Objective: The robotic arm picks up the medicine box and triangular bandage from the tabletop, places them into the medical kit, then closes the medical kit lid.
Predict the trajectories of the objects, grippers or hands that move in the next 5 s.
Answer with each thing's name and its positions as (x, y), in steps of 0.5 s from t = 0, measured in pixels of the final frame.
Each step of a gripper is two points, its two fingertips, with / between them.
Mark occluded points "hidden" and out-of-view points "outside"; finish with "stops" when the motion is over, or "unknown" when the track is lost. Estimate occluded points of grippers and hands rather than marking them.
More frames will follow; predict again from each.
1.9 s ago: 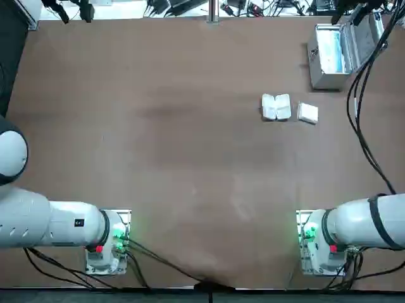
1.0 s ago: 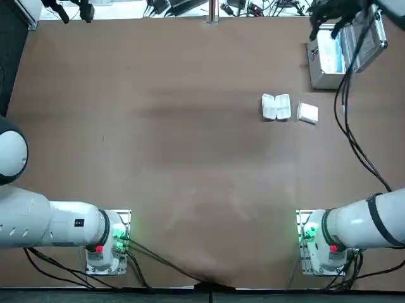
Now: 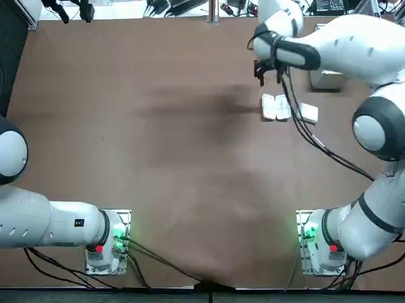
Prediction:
white plastic medicine box: (277, 107) (277, 107) (277, 107) (277, 107) (274, 99) (288, 76) (316, 58) (336, 49) (337, 57) (337, 61) (337, 61)
right gripper: (262, 86)/(279, 83) (255, 100)/(269, 98) (258, 103)/(267, 102) (261, 106)/(266, 105) (267, 88)/(271, 87) (285, 62)/(289, 61) (309, 44)/(313, 42) (328, 38)/(332, 37) (329, 48)/(333, 47) (329, 53)/(333, 52) (329, 54)/(332, 53)

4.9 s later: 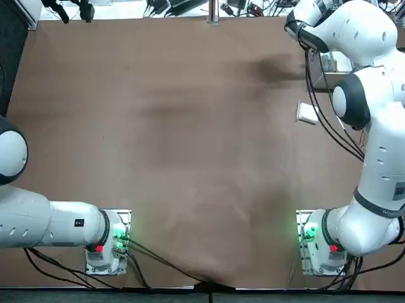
right gripper: (329, 54)/(333, 52) (326, 55)/(330, 54) (323, 57)/(327, 56) (324, 60)/(329, 59) (325, 62)/(332, 61) (323, 60)/(335, 58) (319, 55)/(332, 53) (310, 61)/(323, 59) (297, 85)/(309, 83) (292, 101)/(302, 99) (294, 106)/(302, 103)

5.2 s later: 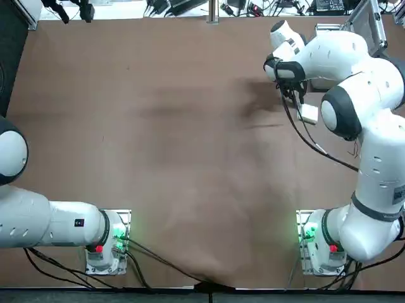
white triangular bandage packet: (308, 113) (308, 113) (302, 95) (307, 57) (330, 34) (332, 28) (335, 29) (341, 33) (345, 35) (344, 36) (339, 39)
right gripper: (294, 106)/(302, 104) (297, 107)/(301, 105) (299, 89)/(303, 88) (313, 50)/(317, 49) (330, 27)/(334, 26) (336, 23)/(340, 22) (340, 23)/(344, 22) (345, 26)/(349, 26) (348, 27)/(352, 27) (346, 28)/(350, 28) (339, 31)/(343, 31)

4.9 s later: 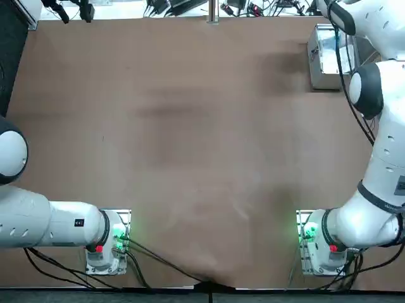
silver medical kit lid: (365, 35) (365, 35) (365, 35) (365, 35) (365, 35) (365, 35) (365, 35) (365, 34) (363, 33) (344, 37) (336, 43)
right gripper: (340, 31)/(344, 30) (334, 33)/(339, 32) (330, 31)/(343, 30) (329, 22)/(345, 22) (347, 15)/(363, 15) (367, 13)/(381, 12) (383, 17)/(394, 15) (390, 24)/(397, 23) (377, 27)/(382, 23) (354, 22)/(359, 21) (344, 21)/(350, 21)

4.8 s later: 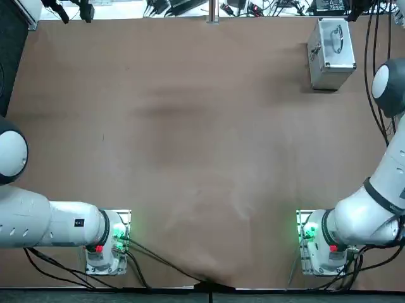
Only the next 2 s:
right gripper: (349, 21)/(354, 21) (335, 22)/(343, 22) (326, 23)/(335, 22) outside outside

